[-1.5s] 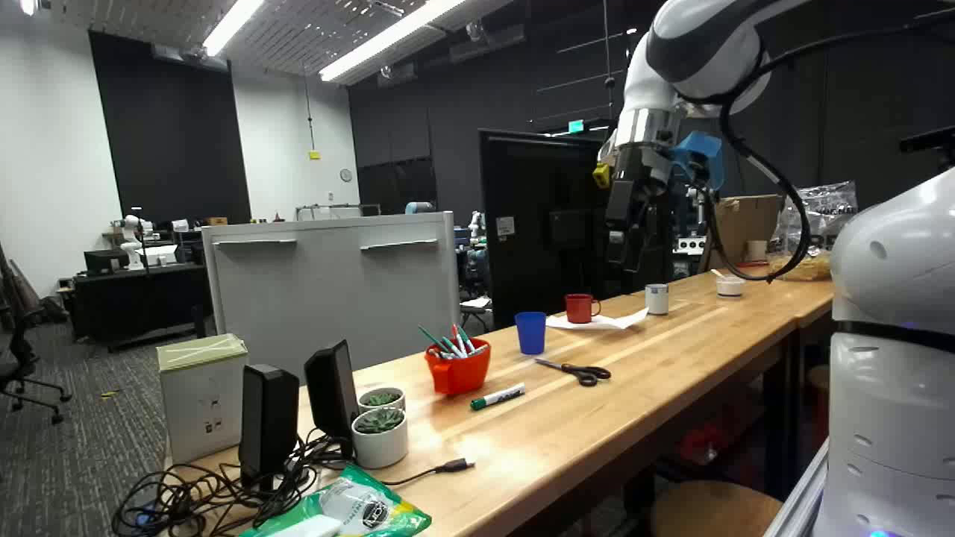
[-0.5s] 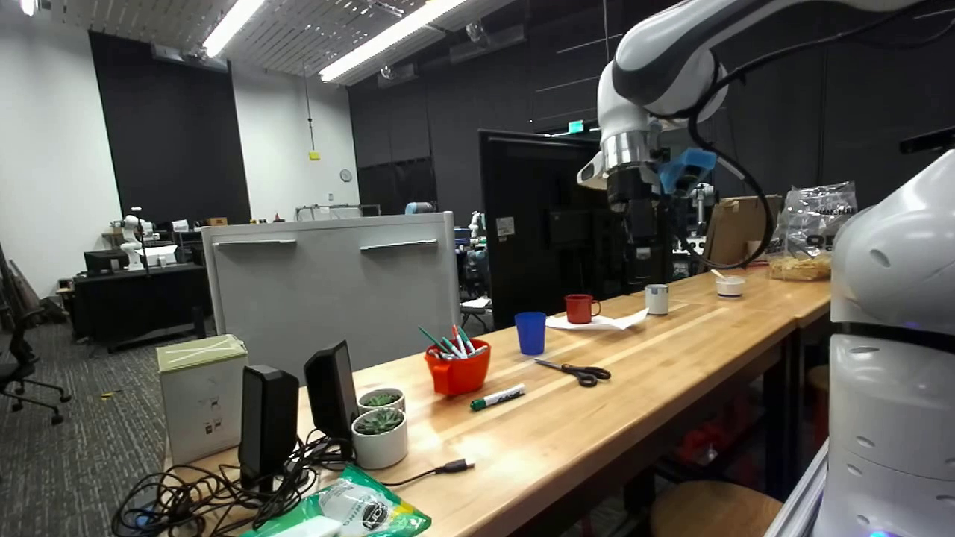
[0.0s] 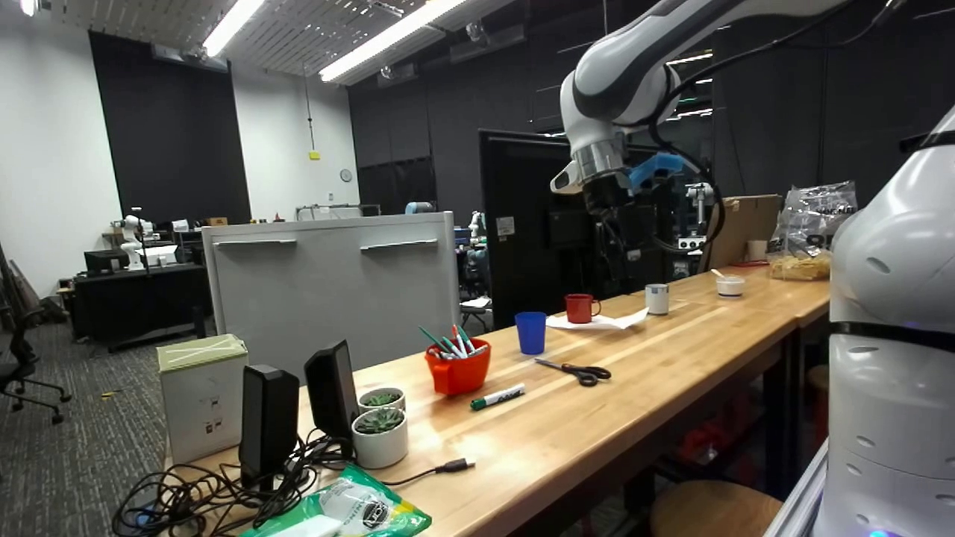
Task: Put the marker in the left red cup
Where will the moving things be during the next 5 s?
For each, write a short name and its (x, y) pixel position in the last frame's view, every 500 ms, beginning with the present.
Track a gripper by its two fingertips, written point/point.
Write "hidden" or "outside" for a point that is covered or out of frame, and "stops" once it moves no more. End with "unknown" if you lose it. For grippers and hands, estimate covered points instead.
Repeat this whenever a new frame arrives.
gripper: (619, 281)/(635, 279) (619, 281)/(636, 279) (613, 286)/(636, 284) (589, 294)/(618, 297) (587, 295)/(615, 297) (575, 300)/(602, 304) (545, 324)/(569, 335) stops

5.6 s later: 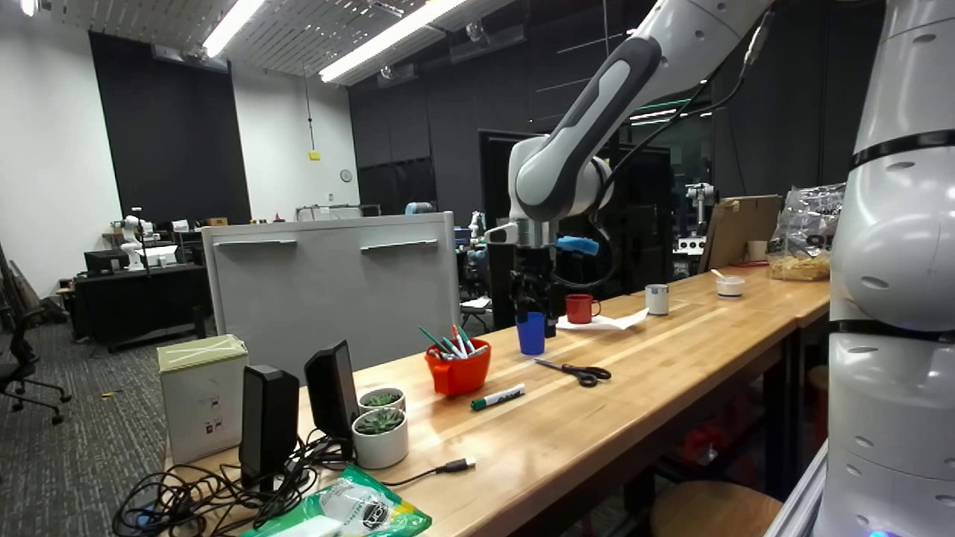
green and white marker: (497, 397) (497, 397) (497, 397) (497, 397) (497, 397) (497, 397) (497, 397) (497, 397) (498, 397) (498, 395) (516, 367)
gripper: (523, 324)/(548, 338) (511, 344)/(538, 355) (511, 359)/(537, 370) (504, 371)/(531, 381) (502, 374)/(527, 383) (501, 381)/(526, 390) (502, 385)/(527, 394) (508, 389)/(533, 399) (510, 390)/(522, 396) (515, 391)/(520, 394) (533, 364)/(540, 365)

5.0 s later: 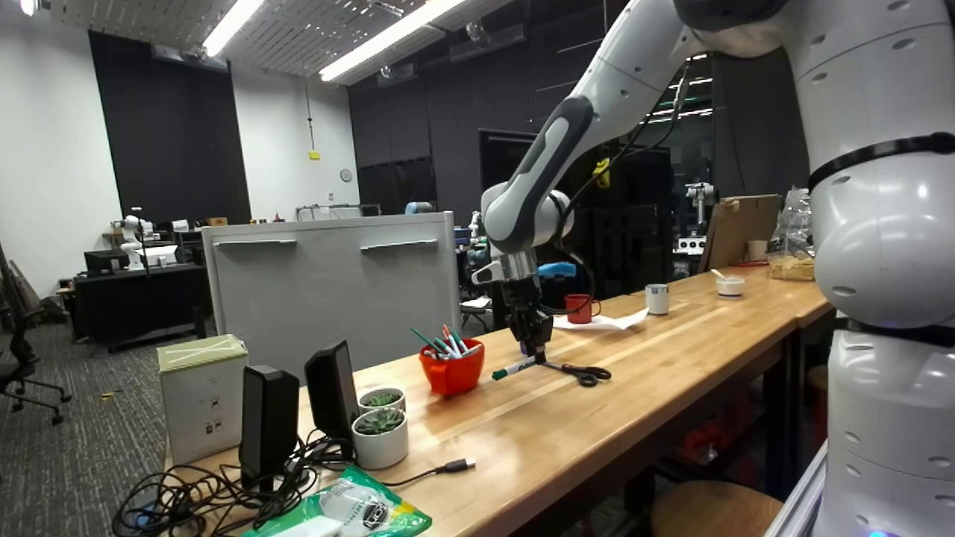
green and white marker: (516, 367) (508, 338) (499, 309) (488, 322) (486, 330) (483, 330) (482, 339) (479, 348) (474, 353) stops
gripper: (533, 364)/(540, 365) (541, 316)/(548, 318) (517, 289)/(523, 291) (506, 306)/(511, 308) (502, 316)/(507, 318) (500, 308)/(505, 310) (499, 318)/(504, 319) (493, 329)/(498, 330) (487, 328)/(499, 331) (475, 316)/(496, 323) (475, 302)/(492, 308)

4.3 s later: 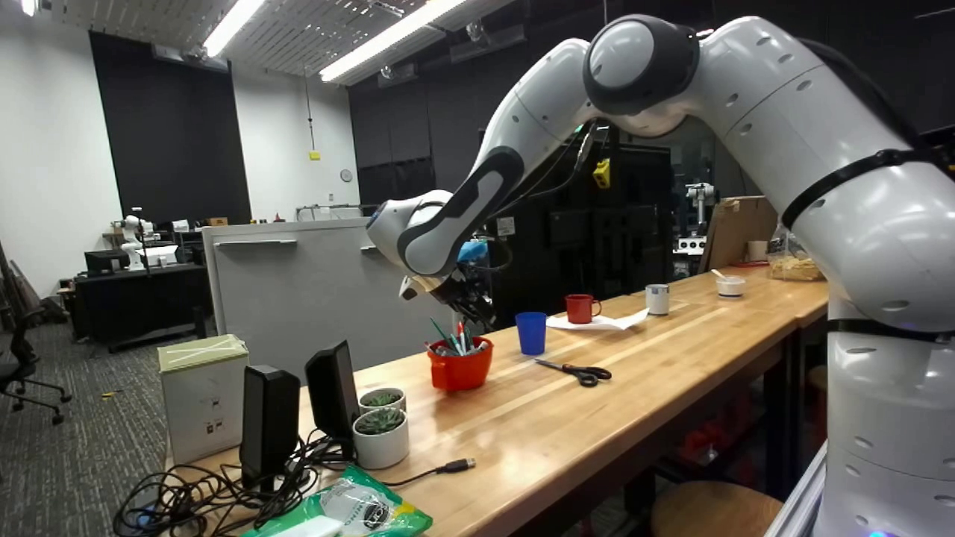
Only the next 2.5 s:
gripper: (478, 321)/(497, 327) (472, 308)/(491, 314) (485, 291)/(500, 299) (506, 288)/(513, 299) (537, 284)/(533, 296) (566, 278)/(552, 289)

